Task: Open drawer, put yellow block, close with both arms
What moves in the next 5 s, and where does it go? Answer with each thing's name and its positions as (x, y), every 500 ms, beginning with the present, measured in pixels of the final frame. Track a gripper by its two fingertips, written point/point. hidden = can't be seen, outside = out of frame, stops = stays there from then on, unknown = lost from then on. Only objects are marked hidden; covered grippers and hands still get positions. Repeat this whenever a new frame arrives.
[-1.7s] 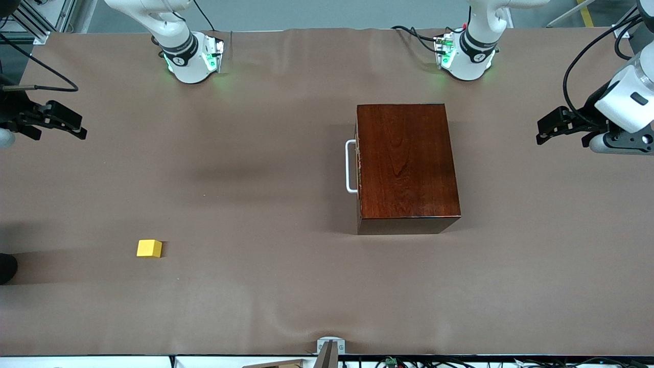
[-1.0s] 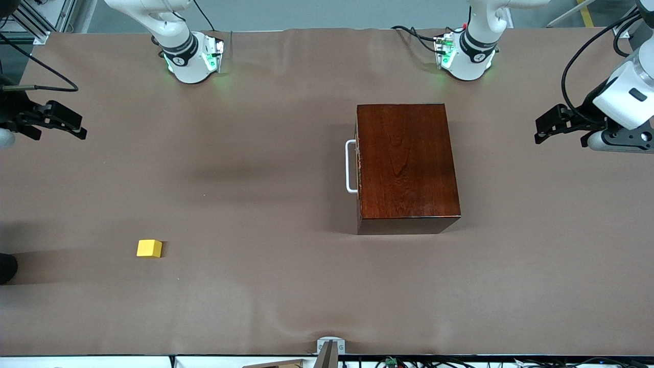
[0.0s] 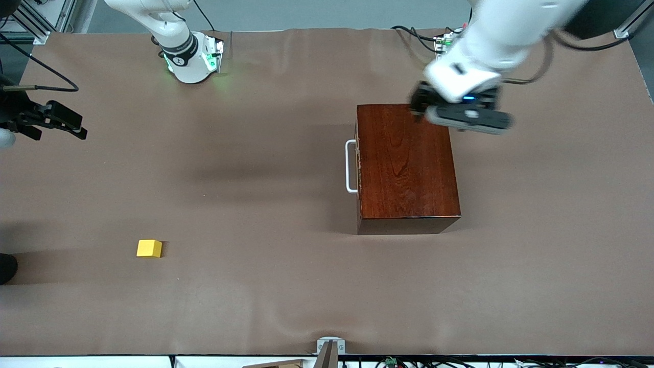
wooden drawer with white handle: (396, 167) (396, 167) (396, 167) (396, 167) (396, 167) (396, 167) (396, 167) (393, 167) (389, 167) (382, 168) (365, 169)
robot's left gripper: (418, 121)/(459, 128) (323, 116)/(360, 116) (316, 137)/(347, 132) (315, 149)/(344, 147) (317, 154)/(345, 153) (323, 157)/(349, 157) (324, 159)/(350, 158) (321, 163)/(347, 162) (315, 165)/(342, 163) (306, 165)/(333, 163) (292, 166)/(321, 165)
robot's right gripper: (42, 136)/(84, 136) (42, 137)/(84, 136) (42, 137)/(84, 136) (42, 137)/(84, 136) (42, 137)/(84, 136) (42, 137)/(84, 136) (42, 137)/(84, 136) (42, 137)/(84, 136) (42, 137)/(84, 137) (43, 139)/(84, 138) (61, 161)/(99, 161)

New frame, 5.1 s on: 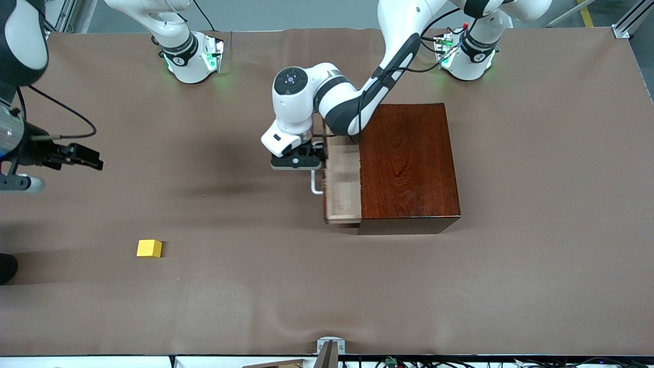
robot's left gripper: (285, 165)/(314, 165) (274, 163)/(303, 164) (270, 162)/(299, 163) (314, 158)/(350, 151) (441, 148)/(480, 136) (519, 147)/(559, 139) (527, 148)/(569, 147) (535, 151)/(577, 151) stops
robot's right gripper: (62, 166)/(100, 166) (87, 190)/(122, 190) (99, 209)/(131, 210) (114, 234)/(144, 235) (119, 240)/(148, 242) (126, 247)/(154, 248) (133, 247)/(160, 247) (138, 248)/(161, 248) (135, 249)/(151, 248) (127, 256)/(144, 250) (141, 253)/(157, 242)

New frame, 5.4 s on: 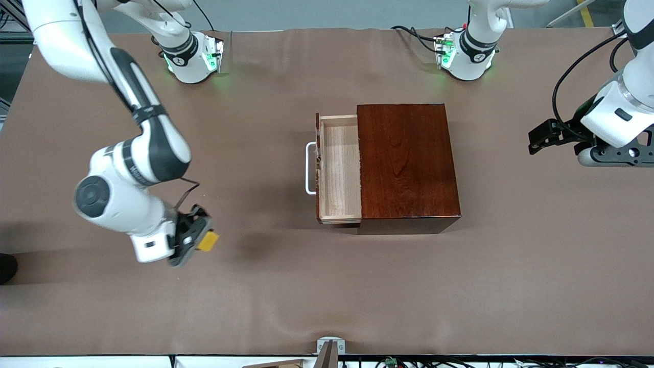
yellow block: (206, 240) (260, 211) (314, 182) (320, 180) (326, 179) (333, 178) stops
robot's right gripper: (198, 246)/(209, 230) (261, 226)/(265, 207) (309, 191)/(306, 173) (328, 182)/(324, 166) (331, 186)/(327, 169) (336, 187)/(333, 171) (339, 187)/(336, 172) (340, 193)/(335, 167) (337, 184)/(332, 156) (315, 191)/(318, 160) (250, 218)/(266, 187)

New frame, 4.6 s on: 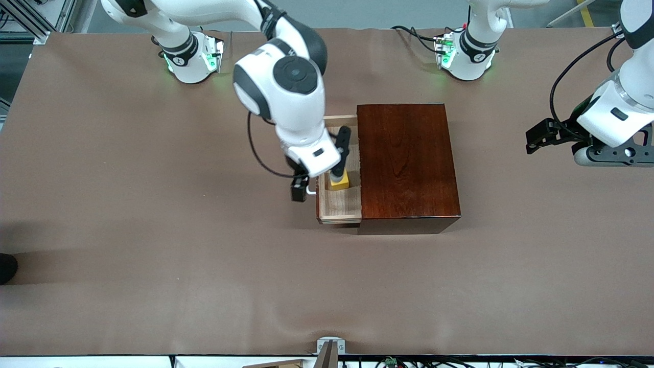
wooden drawer with white handle: (357, 169) (357, 169) (357, 169) (357, 169) (357, 169) (357, 169) (357, 169) (357, 169) (357, 169) (366, 168) (378, 167)
robot's left gripper: (529, 151)/(572, 151) (522, 149)/(565, 151) (488, 139)/(531, 146) (431, 112)/(473, 126) (334, 80)/(361, 107) (294, 119)/(305, 150) (299, 141)/(304, 168) (305, 159)/(308, 186) (308, 160)/(311, 187) (318, 158)/(321, 185) (333, 156)/(335, 183)
robot's right gripper: (301, 198)/(308, 167) (220, 224)/(241, 193) (144, 222)/(175, 194) (75, 191)/(112, 169) (56, 160)/(97, 146) (45, 152)/(84, 144) (41, 140)/(78, 139) (35, 131)/(74, 134) (18, 129)/(59, 133) (14, 134)/(56, 138) (13, 135)/(54, 139)

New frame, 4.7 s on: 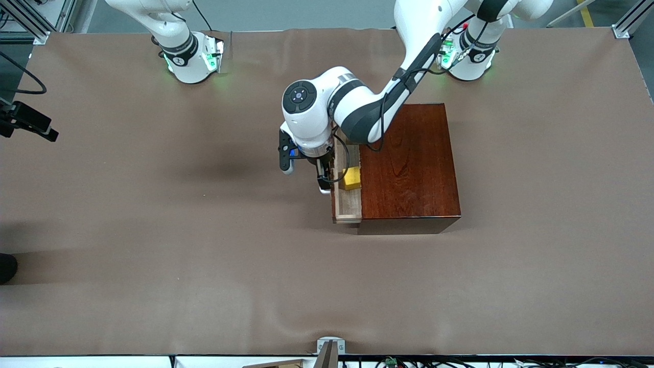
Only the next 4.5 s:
wooden drawer with white handle: (372, 168) (382, 167) (392, 167) stops
robot's left gripper: (326, 157)/(328, 184) (338, 156)/(340, 183) (353, 153)/(356, 181) (338, 156)/(343, 182) (339, 144)/(368, 161) (434, 150)/(478, 151) (514, 157)/(558, 155) (529, 141)/(571, 140) (536, 143)/(578, 143) (536, 144)/(578, 144)

